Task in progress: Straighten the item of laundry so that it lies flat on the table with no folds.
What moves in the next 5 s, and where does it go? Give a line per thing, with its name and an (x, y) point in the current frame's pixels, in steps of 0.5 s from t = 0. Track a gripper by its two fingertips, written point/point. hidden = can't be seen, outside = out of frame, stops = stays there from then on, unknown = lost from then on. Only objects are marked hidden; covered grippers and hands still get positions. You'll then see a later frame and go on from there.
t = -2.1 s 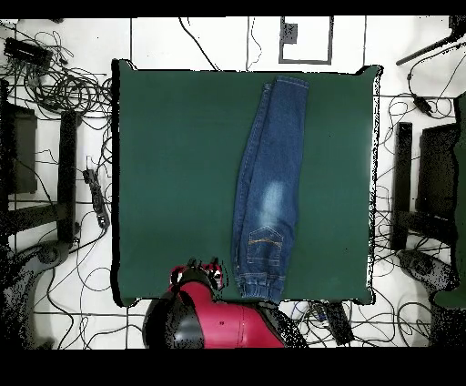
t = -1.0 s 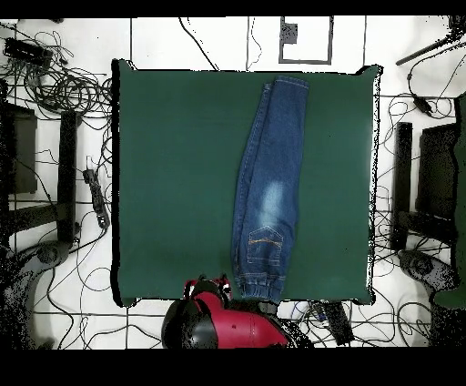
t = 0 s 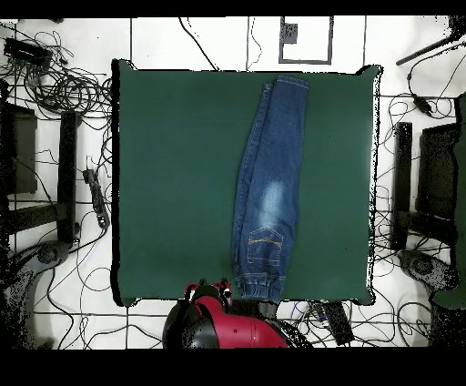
gripper: (207, 281)/(221, 280) (206, 281)/(221, 281) (206, 282)/(221, 281) (207, 282)/(222, 282) (208, 280)/(223, 280) (218, 272)/(233, 272) (222, 268)/(237, 269) (225, 263)/(240, 264) (226, 262)/(241, 263) (233, 257)/(249, 258) (243, 253)/(258, 254)

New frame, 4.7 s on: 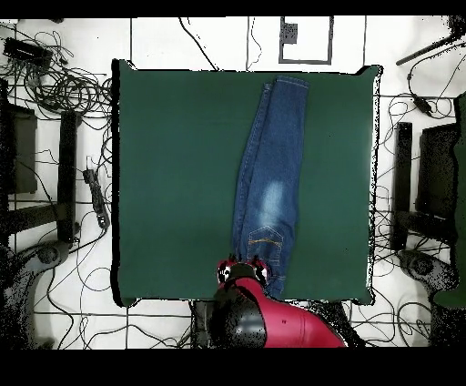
gripper: (237, 255)/(253, 256) (246, 252)/(261, 253) (244, 251)/(259, 251) (243, 250)/(258, 250) (246, 251)/(261, 251) (251, 250)/(266, 249) (257, 250)/(272, 250) (263, 245)/(278, 244) (263, 239)/(278, 238) stops

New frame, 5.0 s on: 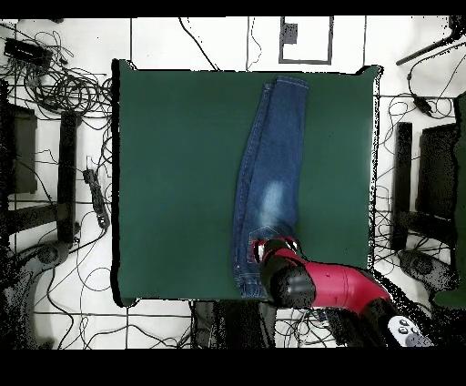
gripper: (262, 238)/(276, 237) (268, 237)/(283, 236) (268, 237)/(282, 235) (262, 236)/(276, 233) (261, 235)/(275, 232) (267, 235)/(280, 232) (277, 229)/(291, 227) (284, 236)/(298, 233) (287, 252)/(301, 249) (284, 260)/(298, 257) (279, 270)/(292, 267)

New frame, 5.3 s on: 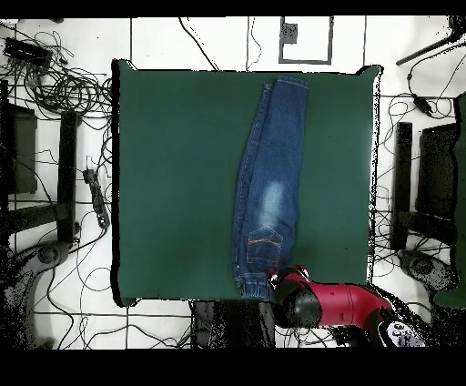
gripper: (277, 271)/(291, 268) (267, 267)/(280, 264) (270, 265)/(276, 263) (274, 264)/(274, 264) (274, 264)/(274, 264) (273, 265)/(273, 265) (273, 267)/(273, 267) (279, 267)/(279, 267) (286, 266)/(286, 266) (289, 262)/(289, 262) (287, 260)/(287, 260)

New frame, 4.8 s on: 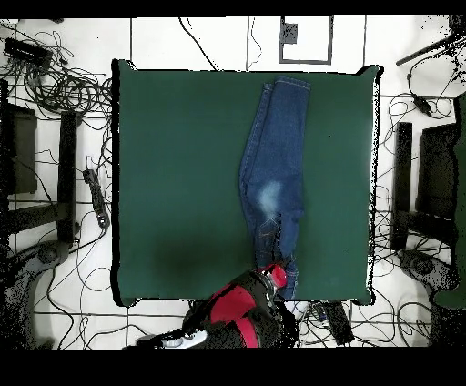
gripper: (288, 261)/(288, 261) (286, 259)/(286, 259) (298, 259)/(299, 259) (290, 256)/(303, 256) (278, 254)/(292, 254) (275, 250)/(289, 250) (270, 256)/(283, 256) (264, 255)/(278, 256) (270, 254)/(270, 254) (269, 254)/(269, 254) (265, 255)/(265, 255)

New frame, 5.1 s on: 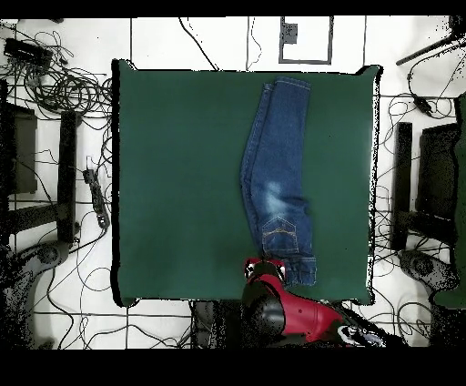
gripper: (264, 255)/(264, 255) (263, 253)/(263, 253) (268, 255)/(268, 255) (273, 257)/(273, 257) (268, 253)/(268, 253) (266, 252)/(266, 252) (268, 257)/(268, 257) (274, 256)/(274, 256) (286, 254)/(286, 254) (297, 246)/(297, 246) (302, 241)/(302, 241)

